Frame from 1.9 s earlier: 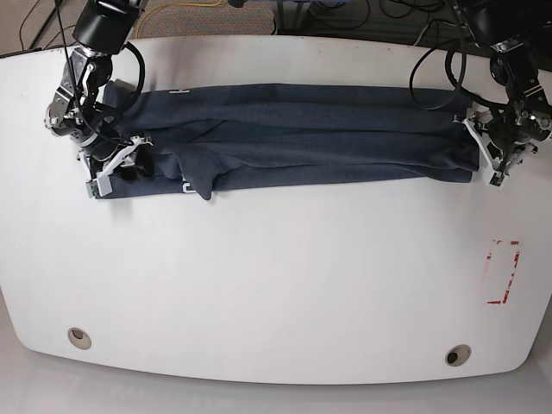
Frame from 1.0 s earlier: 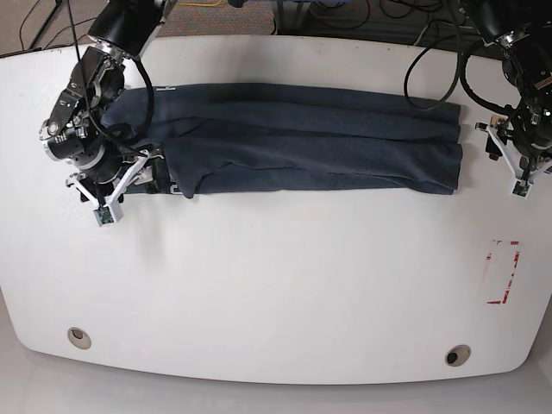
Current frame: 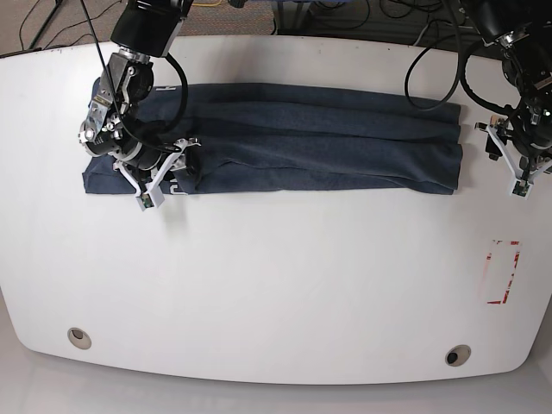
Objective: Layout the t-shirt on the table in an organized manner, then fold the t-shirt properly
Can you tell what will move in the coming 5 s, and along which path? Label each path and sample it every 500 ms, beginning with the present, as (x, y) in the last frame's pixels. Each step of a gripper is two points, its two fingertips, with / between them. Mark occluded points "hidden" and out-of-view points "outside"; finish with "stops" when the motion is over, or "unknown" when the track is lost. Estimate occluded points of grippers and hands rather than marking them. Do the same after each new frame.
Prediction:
robot's left gripper: (518, 169)/(494, 161) (518, 169)/(493, 161) (517, 169)/(493, 161) (517, 169)/(493, 161) (505, 166)/(481, 156) (471, 158)/(446, 150) (481, 162)/(456, 156) (499, 168)/(466, 163) (475, 150)/(446, 150) (454, 160)/(426, 157) (428, 155)/(424, 155)
robot's right gripper: (194, 175)/(174, 179) (177, 184)/(176, 184) (188, 162)/(186, 162) (183, 145)/(181, 146) (155, 148)/(125, 155) (129, 176)/(99, 181) (134, 168)/(106, 171) (145, 158)/(118, 160) (146, 155)/(119, 157) (146, 150)/(119, 152) (142, 150)/(121, 151)

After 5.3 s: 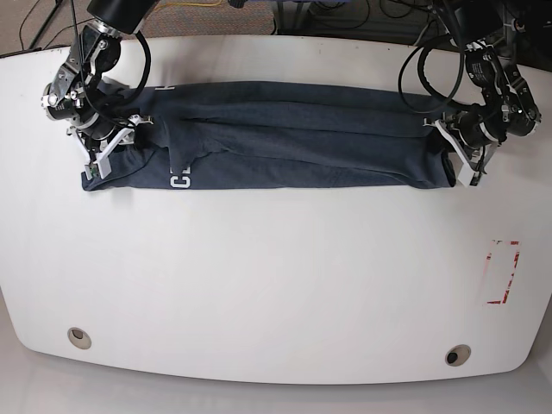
navy t-shirt: (269, 137) (275, 141) (280, 144) (276, 144) (264, 144) (252, 143) (242, 143) (239, 143) stops
robot's left gripper: (433, 155)/(431, 155) (447, 169)/(444, 168) (453, 168)/(450, 167) (431, 172)/(429, 171) (405, 170)/(402, 168) (352, 164)/(350, 162) (326, 164)/(323, 162) (307, 167)/(305, 165) (295, 166)/(278, 147) (292, 178)/(275, 155) (371, 187)/(352, 172)
robot's right gripper: (140, 150)/(123, 151) (139, 152)/(123, 153) (147, 153)/(131, 153) stops

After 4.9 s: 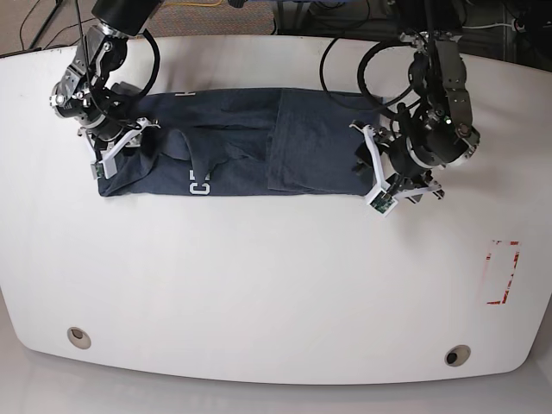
navy t-shirt: (237, 142) (237, 142) (236, 141) (239, 143) (240, 145) (245, 145) (255, 146) (254, 153) (238, 169) (232, 174) (230, 175)
robot's left gripper: (372, 191)/(351, 174) (353, 159)/(352, 158) (355, 154)/(354, 154) (362, 160)/(362, 160) (362, 163)/(361, 163) (361, 163)/(361, 162) (361, 163)/(361, 163) (350, 168)/(349, 167) (320, 176)/(320, 176) (294, 176)/(294, 176) (292, 176)/(291, 176)
robot's right gripper: (149, 153)/(134, 154) (149, 153)/(134, 154) (143, 168)/(113, 172) (128, 166)/(89, 161) (136, 151)/(107, 143) (164, 156)/(135, 150) (191, 159)/(170, 157) (168, 169)/(164, 170) (167, 191)/(162, 192) (198, 201)/(194, 204) (207, 209)/(203, 211)

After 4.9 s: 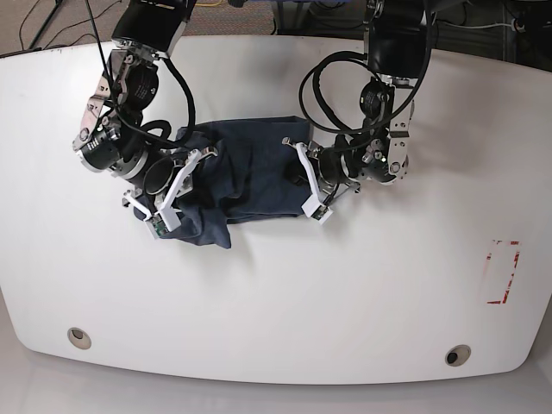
navy t-shirt: (230, 175) (231, 175) (233, 177) (239, 174) (237, 174) (237, 173) (241, 175) (247, 176) (252, 175) (254, 175) (259, 176)
robot's right gripper: (207, 208)/(203, 210) (217, 210)/(212, 212) (242, 207)/(220, 217) (250, 200)/(214, 219) (186, 198)/(151, 208) (200, 188)/(176, 190) (204, 194)/(189, 194) (208, 193)/(204, 193) (267, 166)/(250, 178) (260, 158)/(233, 180) (244, 170)/(220, 183)

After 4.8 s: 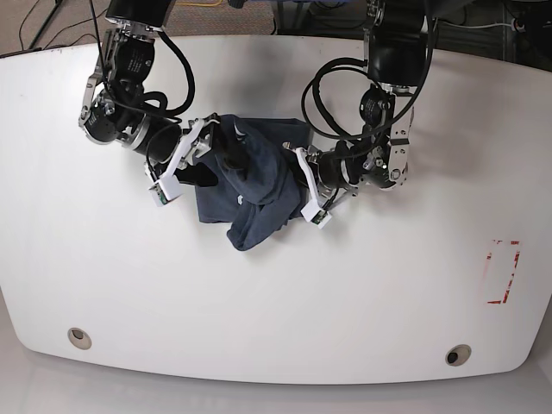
navy t-shirt: (254, 175) (267, 178) (276, 180) (279, 179) (280, 178) (280, 178) (280, 178) (281, 177) (283, 175) stops
robot's left gripper: (291, 181)/(291, 181) (302, 187)/(299, 185) (323, 203)/(310, 198) (350, 224)/(337, 219) (449, 244)/(435, 243) (466, 230)/(452, 229) (465, 228)/(452, 226) (466, 226)/(453, 225) (468, 223)/(455, 222) stops
robot's right gripper: (242, 169)/(217, 184) (269, 162)/(247, 178) (289, 156)/(267, 173) (303, 158)/(281, 177) (299, 156)/(277, 174) (269, 162)/(245, 180) (278, 142)/(255, 160) (298, 153)/(275, 168) (355, 172)/(334, 191) (295, 202)/(272, 219) (258, 199)/(235, 212)

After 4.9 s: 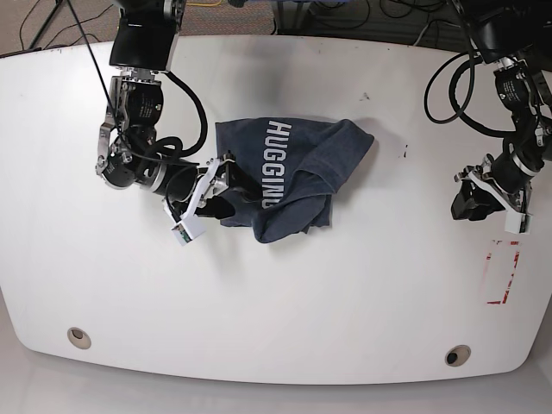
robot's left gripper: (471, 223)/(458, 222) (471, 223)/(458, 222) (471, 223)/(458, 222) (472, 228)/(458, 226) (472, 229)/(458, 227) (470, 222)/(457, 220) (470, 221)/(457, 219) (467, 221)/(453, 219) (401, 218)/(387, 211) (335, 202)/(333, 200) (304, 170)/(303, 168)
robot's right gripper: (256, 201)/(232, 215) (286, 202)/(265, 212) (353, 216)/(333, 232) (320, 229)/(298, 249) (284, 215)/(262, 228) (305, 225)/(285, 232) (361, 221)/(340, 234) (338, 226)/(317, 244) (263, 225)/(244, 238) (229, 228)/(224, 231) (239, 226)/(234, 229)

